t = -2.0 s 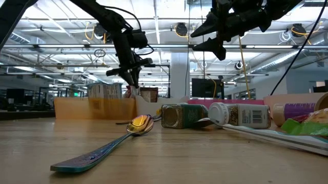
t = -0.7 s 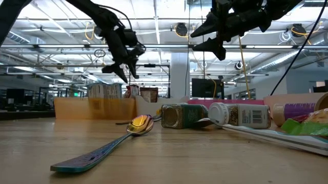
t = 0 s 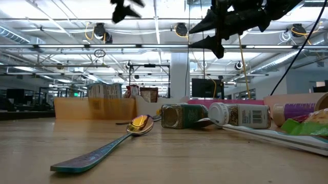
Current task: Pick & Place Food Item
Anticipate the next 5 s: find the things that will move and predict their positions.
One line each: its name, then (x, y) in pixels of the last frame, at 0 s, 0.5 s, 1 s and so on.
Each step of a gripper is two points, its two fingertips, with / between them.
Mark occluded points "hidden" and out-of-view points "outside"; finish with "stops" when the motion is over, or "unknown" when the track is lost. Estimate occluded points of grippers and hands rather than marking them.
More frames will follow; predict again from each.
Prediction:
robot's left gripper: (142, 16)/(145, 5) outside outside outside outside outside (150, 26)/(152, 12) (142, 40)/(145, 27) (131, 82)/(137, 74) (131, 108)/(139, 105) (127, 121)/(136, 121)
robot's right gripper: (189, 33)/(191, 45) (184, 26)/(187, 38) (181, 27)/(184, 39) (180, 25)/(183, 39) (193, 18)/(193, 32) outside/(210, 6) (202, 17)/(204, 28) (186, 24)/(188, 35) (185, 26)/(187, 37) (185, 25)/(188, 35) (196, 9)/(199, 19)

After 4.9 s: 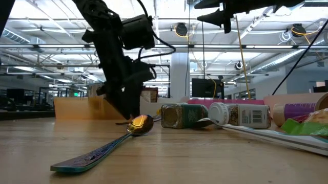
silver metal spoon: (141, 121) (141, 121) (140, 121) (138, 121) (136, 121) (136, 121) (136, 121) (137, 121) (136, 112) (133, 100) (148, 61)
robot's left gripper: (129, 118)/(138, 118) (123, 122)/(129, 123) (126, 123)/(126, 123) (132, 108)/(132, 108) (137, 103)/(138, 103) (141, 103)/(150, 100) (132, 122)/(140, 124) (132, 125)/(135, 126) (131, 124)/(131, 124) (129, 104)/(129, 104) (149, 57)/(149, 57)
robot's right gripper: (195, 9)/(197, 19) (197, 12)/(200, 22) (198, 18)/(201, 28) stops

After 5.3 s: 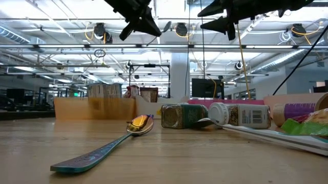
silver metal spoon: (160, 33) (168, 20) (172, 11) (176, 4) (183, 10) (184, 10) (184, 9) (183, 9) (181, 9) (180, 11) (180, 12)
robot's left gripper: (160, 34)/(161, 34) (170, 19)/(170, 19) (174, 9)/(174, 9) (178, 1)/(178, 1) (186, 3)/(186, 3) (185, 5)/(185, 5) (185, 6)/(186, 4) (183, 11)/(186, 1) (182, 9)/outside (180, 6)/outside (179, 7)/outside
robot's right gripper: (197, 16)/(200, 26) (190, 17)/(193, 28) (180, 15)/(184, 27) (180, 11)/(183, 24) (180, 10)/(182, 23) (181, 17)/(181, 19) (181, 18)/(181, 18) (180, 17)/(180, 17) (179, 17)/(179, 17) (180, 19)/(180, 19) (182, 19)/(182, 19)

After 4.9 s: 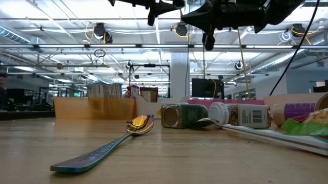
silver metal spoon: (180, 12) (181, 13) (181, 15) (179, 22) (178, 28) (173, 17) (176, 12) (177, 11) (179, 11) (180, 10) (185, 15)
robot's left gripper: (179, 7)/outside (179, 7)/(179, 5) (179, 7)/(179, 6) (178, 10)/(178, 10) (171, 22)/(171, 22) (166, 2)/(166, 2) outside outside outside outside outside
robot's right gripper: (182, 20)/(182, 20) (182, 20)/(182, 20) (183, 19)/(182, 22) outside/(182, 13) (178, 5)/(182, 12) (180, 6)/(185, 11) (176, 17)/(182, 23) (178, 19)/(182, 22) (179, 20)/(179, 20) (179, 20)/(179, 20) (179, 15)/(179, 15)

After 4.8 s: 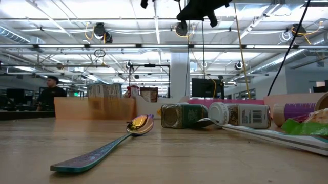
silver metal spoon: (181, 10) (191, 22) (201, 40) (206, 68) (211, 91) (216, 101) hidden hidden hidden hidden hidden
robot's left gripper: outside outside outside outside outside outside outside outside outside (158, 1)/outside (158, 1)/outside
robot's right gripper: (178, 18)/(178, 18) (188, 16)/(188, 16) (203, 45)/(203, 45) (208, 79)/(208, 79) (222, 96)/(222, 96) (227, 110)/(227, 110) (229, 115)/(229, 115) (228, 115)/(228, 115) (227, 115)/(228, 115) (221, 105)/(224, 106) (195, 64)/(199, 68)

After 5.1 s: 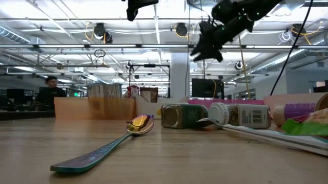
robot's left gripper: (158, 1)/outside (158, 1)/outside (158, 1)/outside (158, 1)/outside (158, 1)/outside outside outside (139, 17)/(139, 2) (148, 44)/(151, 30) (159, 75)/(174, 53) (180, 61)/(199, 39)
robot's right gripper: (190, 55)/(193, 60) (174, 33)/(176, 40) (168, 23)/(170, 31) (167, 19)/(169, 27) (169, 4)/(170, 12) (172, 11)/(173, 17) (190, 0)/(190, 6) outside outside/(201, 0) outside/(230, 4) (256, 2)/(249, 12)

